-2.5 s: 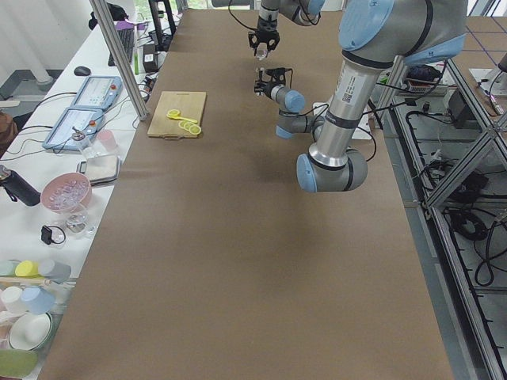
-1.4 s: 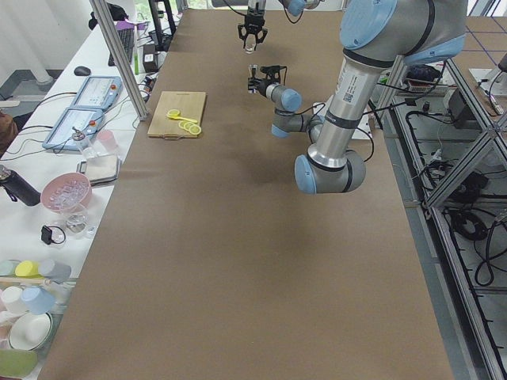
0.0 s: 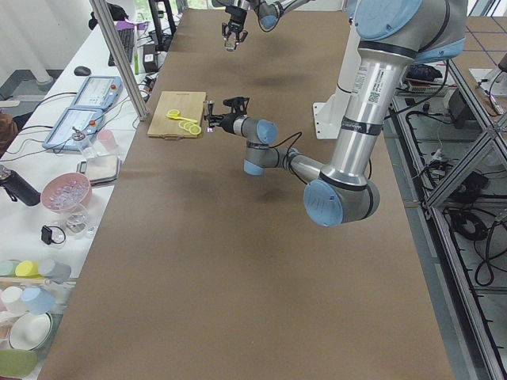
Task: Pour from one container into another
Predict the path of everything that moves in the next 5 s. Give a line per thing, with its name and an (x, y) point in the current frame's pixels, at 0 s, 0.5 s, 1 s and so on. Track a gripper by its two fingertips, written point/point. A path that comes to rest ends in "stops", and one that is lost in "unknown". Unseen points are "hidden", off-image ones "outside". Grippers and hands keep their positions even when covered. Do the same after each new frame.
steel jigger: (210, 116) (208, 115) (206, 114) (207, 120) (209, 131) (214, 147) (218, 162) (219, 168) (220, 172) (221, 176) (222, 179)
small clear glass cup: (231, 43) (231, 47) (232, 51) (233, 55) (234, 59) (233, 64) (233, 67) (236, 67) (241, 64) (244, 62) (245, 62)
robot's left gripper: (205, 117)/(209, 116) (203, 118)/(207, 117) (200, 116)/(204, 115) (202, 121)/(204, 119) (204, 135)/(205, 132) (212, 153)/(212, 149) (214, 167)/(214, 163) (215, 172)/(214, 168) (215, 176)/(215, 173) (217, 180)/(216, 176) (218, 181)/(217, 178)
robot's right gripper: (235, 51)/(227, 48) (237, 54)/(230, 51) (237, 58)/(230, 56) (238, 63)/(231, 62) (239, 68)/(231, 66) (238, 71)/(230, 70) (237, 74)/(229, 73) (239, 73)/(232, 72) (245, 70)/(237, 69) (250, 67)/(242, 66) (251, 66)/(244, 65)

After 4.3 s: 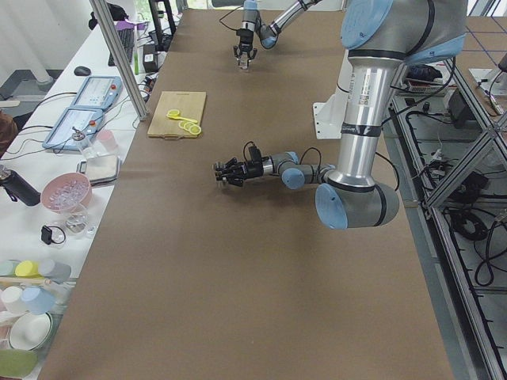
robot's left gripper: (216, 179)/(215, 175) (218, 181)/(217, 177) (219, 183)/(218, 178) (220, 184)/(218, 178) (224, 184)/(221, 168) (231, 180)/(228, 164) (237, 178)/(235, 161) (240, 167)/(238, 149) (240, 145)/(239, 131) (236, 120)/(237, 112) (222, 102)/(229, 103)
robot's right gripper: (248, 68)/(240, 67) (251, 66)/(244, 65) (251, 66)/(243, 65) (250, 66)/(242, 65) (251, 66)/(241, 65) (251, 65)/(239, 62) (249, 59)/(235, 56) (237, 45)/(223, 40) (220, 31)/(208, 25) (216, 18)/(210, 11) (228, 8)/(226, 1)

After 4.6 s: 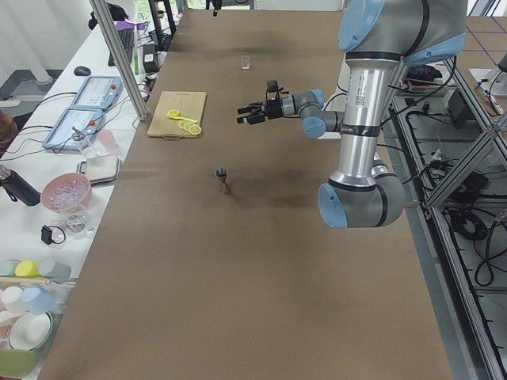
robot's left gripper: (234, 116)/(235, 109) (221, 103)/(229, 104) (217, 124)/(229, 122) (192, 150)/(205, 142) (169, 173)/(181, 158) (171, 210)/(179, 189) (187, 245)/(190, 220) (215, 283)/(215, 254) (225, 294)/(227, 264) (219, 281)/(221, 252) (218, 281)/(220, 251)
robot's right gripper: (217, 16)/(211, 9) (230, 7)/(229, 0) (245, 1)/outside (259, 1)/outside (256, 4)/outside stops

